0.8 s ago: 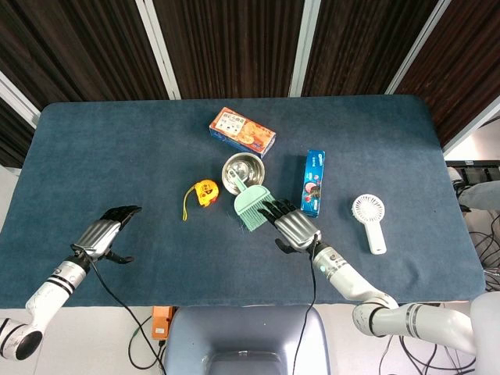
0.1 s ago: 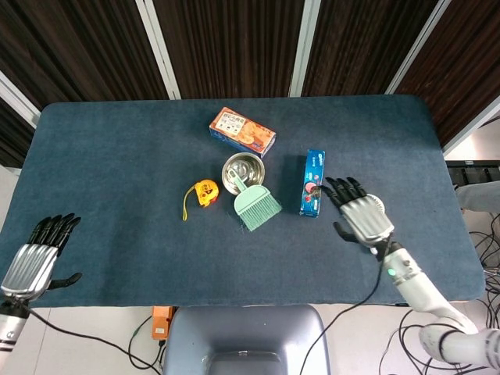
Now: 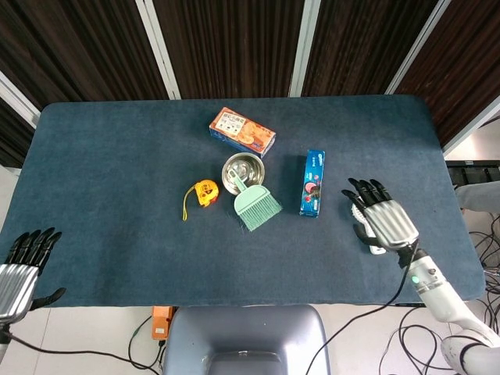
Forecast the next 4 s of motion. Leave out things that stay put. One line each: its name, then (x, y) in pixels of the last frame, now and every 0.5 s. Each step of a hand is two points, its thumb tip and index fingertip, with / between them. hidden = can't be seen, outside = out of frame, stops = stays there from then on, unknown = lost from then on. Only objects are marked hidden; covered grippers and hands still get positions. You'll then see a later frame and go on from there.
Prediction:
left robot hand: (65, 290)/(61, 233) (65, 307)/(63, 254) (65, 316)/(64, 264) (64, 316)/(64, 264) (62, 316)/(61, 265) (62, 316)/(59, 264) (62, 315)/(59, 264) (61, 312)/(53, 260) (61, 309)/(48, 257)
right robot hand: (355, 225)/(342, 191) (394, 233)/(382, 212) (403, 239)/(392, 225) (395, 240)/(383, 226) (390, 241)/(379, 227) (387, 241)/(376, 227) (388, 242)/(377, 227) (399, 253)/(392, 224) (407, 261)/(404, 222)

